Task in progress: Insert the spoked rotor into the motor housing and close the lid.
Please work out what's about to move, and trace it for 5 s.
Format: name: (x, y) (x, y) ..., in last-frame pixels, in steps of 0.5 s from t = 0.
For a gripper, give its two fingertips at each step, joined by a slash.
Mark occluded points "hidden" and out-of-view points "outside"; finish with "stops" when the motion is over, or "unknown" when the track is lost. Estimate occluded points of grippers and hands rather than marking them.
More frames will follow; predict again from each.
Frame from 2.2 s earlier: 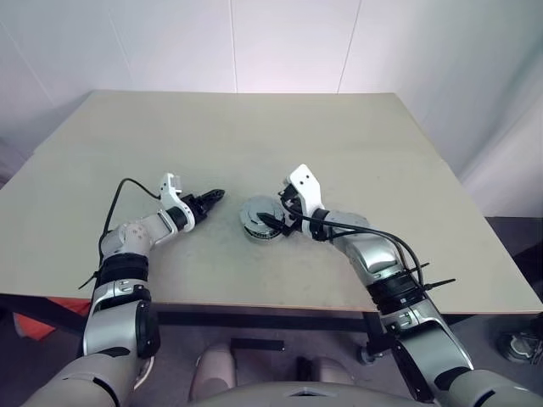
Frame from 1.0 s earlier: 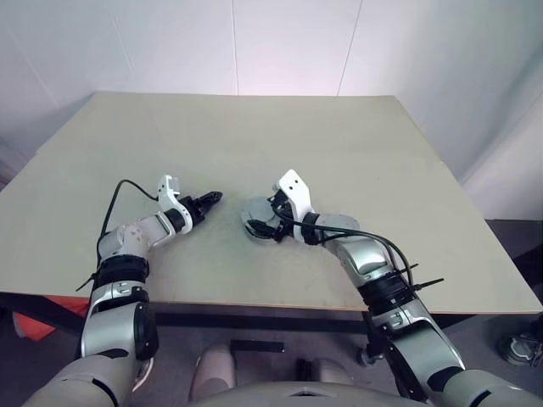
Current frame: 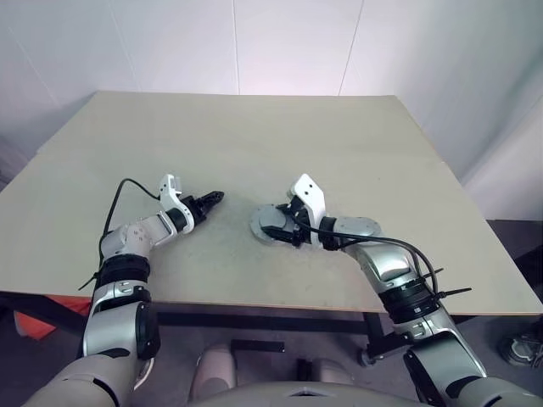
round gray lid: (272, 222) (271, 222) (271, 221) (274, 221) (275, 222) (276, 222) (277, 224) (274, 225) (263, 232) stops
round gray motor housing: (272, 226) (271, 226) (272, 226) (274, 226) (275, 226) (276, 227) (277, 228) (274, 230) (263, 236) stops
left gripper: (224, 192)/(221, 197) (226, 193)/(223, 197) (227, 194)/(224, 198) (235, 195)/(232, 199) (257, 200)/(253, 205) (263, 214)/(259, 218) (265, 214)/(261, 218) (265, 211)/(261, 217) (265, 207)/(257, 218) (262, 211)/(255, 220) (259, 212)/(253, 219)
right gripper: (260, 228)/(276, 207) (260, 226)/(276, 206) (260, 225)/(276, 205) (263, 226)/(278, 205) (263, 226)/(279, 205) (265, 223)/(281, 202) (274, 210)/(292, 194) (290, 218)/(297, 223) (266, 216)/(285, 232) (264, 224)/(285, 238) (267, 226)/(283, 238)

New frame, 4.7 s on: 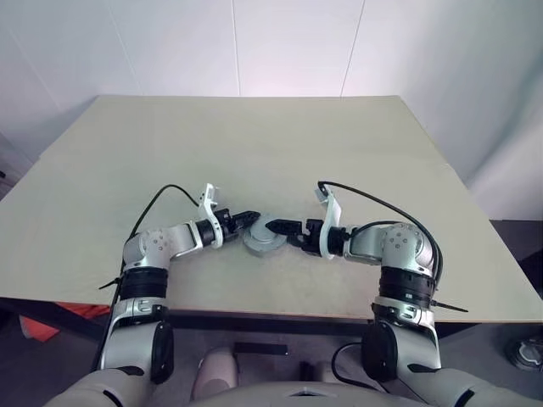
round gray lid: (265, 232) (260, 232) (258, 227) (260, 201) (261, 176) (255, 161) (247, 157) (245, 163) (245, 172) (186, 182) (153, 187)
round gray motor housing: (265, 237) (260, 237) (258, 232) (260, 206) (262, 181) (256, 167) (247, 162) (246, 169) (246, 177) (187, 186) (154, 191)
left gripper: (260, 214)/(254, 221) (258, 210)/(253, 218) (254, 205)/(250, 212) (240, 192)/(237, 202) (226, 179)/(225, 191) (225, 166)/(230, 184) (236, 156)/(244, 182) (244, 159)/(246, 178) (251, 165)/(248, 178) (189, 172)/(188, 184) (143, 172)/(145, 186)
right gripper: (265, 225)/(286, 239) (269, 226)/(282, 236) (271, 222)/(279, 230) (273, 197)/(281, 207) (276, 173)/(282, 185) (270, 158)/(276, 172) (262, 154)/(268, 168) (260, 159)/(267, 174) (261, 153)/(270, 174) (271, 158)/(281, 176) (275, 165)/(286, 182)

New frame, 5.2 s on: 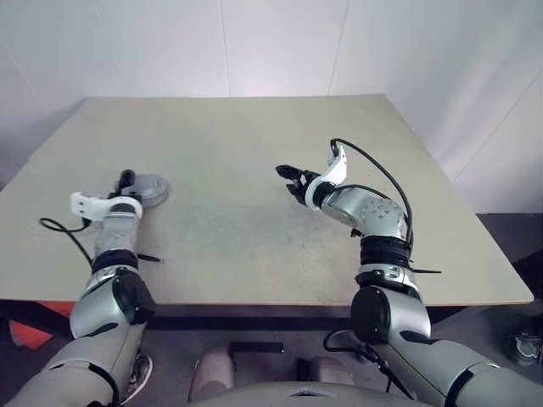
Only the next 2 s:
round gray lid: (147, 187) (162, 181) (150, 185) stops
round gray motor housing: (148, 192) (163, 185) (151, 189) stops
left gripper: (129, 170)/(132, 186) (174, 131)/(168, 149) (275, 211)/(255, 196) (274, 209)/(253, 193) (270, 209)/(249, 192)
right gripper: (276, 168)/(286, 185) (288, 156)/(294, 166) (315, 190)/(335, 176) (308, 192)/(331, 175) (306, 189)/(331, 172)

